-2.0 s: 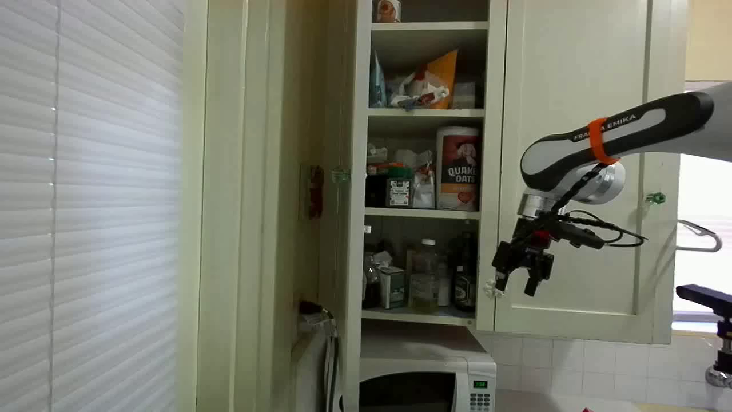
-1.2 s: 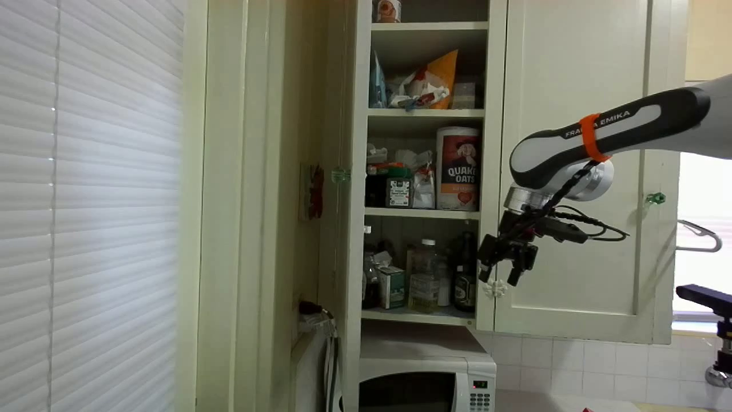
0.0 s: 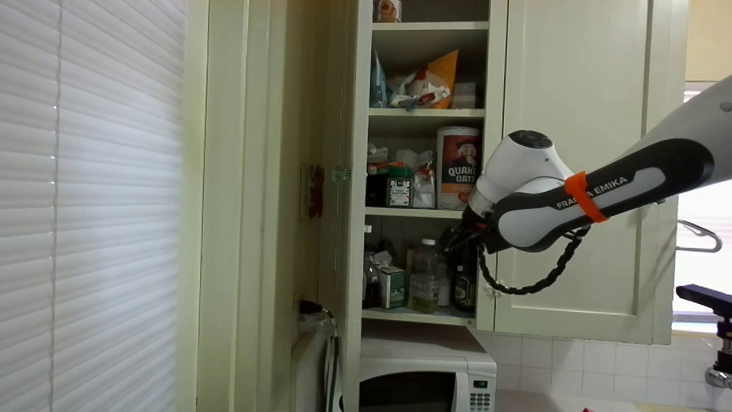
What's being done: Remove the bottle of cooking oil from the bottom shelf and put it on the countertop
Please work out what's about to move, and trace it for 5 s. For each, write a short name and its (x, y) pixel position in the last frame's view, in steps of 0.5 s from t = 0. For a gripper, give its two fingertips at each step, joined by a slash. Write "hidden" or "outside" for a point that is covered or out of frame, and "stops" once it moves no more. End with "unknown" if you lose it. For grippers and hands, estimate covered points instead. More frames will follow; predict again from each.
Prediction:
gripper: (472, 245)/(445, 254) (467, 243)/(439, 248) (462, 236)/(434, 237) (454, 238)/(426, 240) (455, 242)/(426, 245) (454, 245)/(425, 249) (453, 241)/(424, 245) (452, 242)/(424, 246) (449, 242)/(421, 244) (443, 242)/(420, 244) (437, 241)/(424, 242)

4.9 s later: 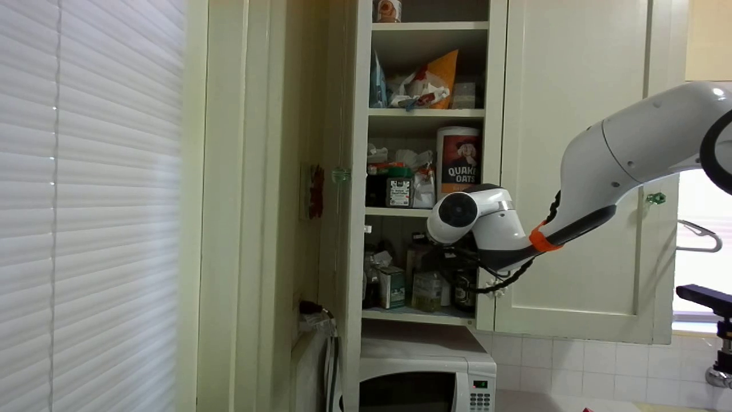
clear bottle of cooking oil: (428, 278) (429, 277) (433, 276) (437, 279) (440, 285) (437, 294) (433, 311) (426, 332) (417, 361) (421, 382) (422, 392)
gripper: (438, 241)/(424, 242) (437, 241)/(424, 242) (443, 236)/(429, 237) (445, 241)/(431, 242) (454, 244)/(440, 245) (451, 250)/(438, 251) (446, 271)/(434, 272) (440, 275)/(428, 277) (417, 313)/(408, 323) (430, 336)/(422, 347) (429, 338)/(420, 349)

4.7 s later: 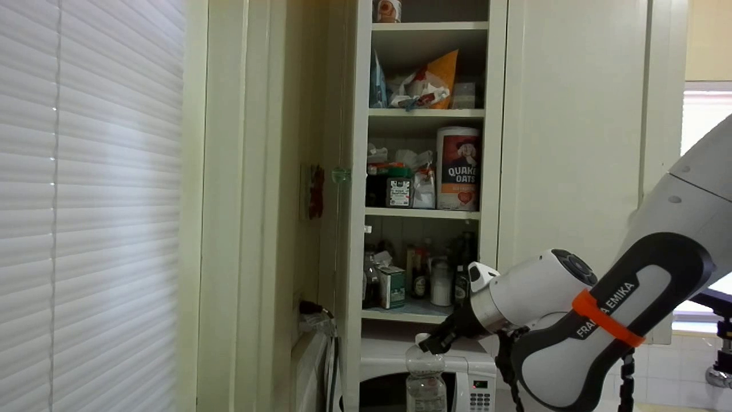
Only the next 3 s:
clear bottle of cooking oil: (427, 388) (418, 395) (409, 403) (401, 410) stops
gripper: (430, 337)/(421, 348) (427, 355)/(418, 366) (419, 382)/(409, 393) (408, 402)/outside (404, 394)/outside (414, 391)/outside (440, 400)/outside

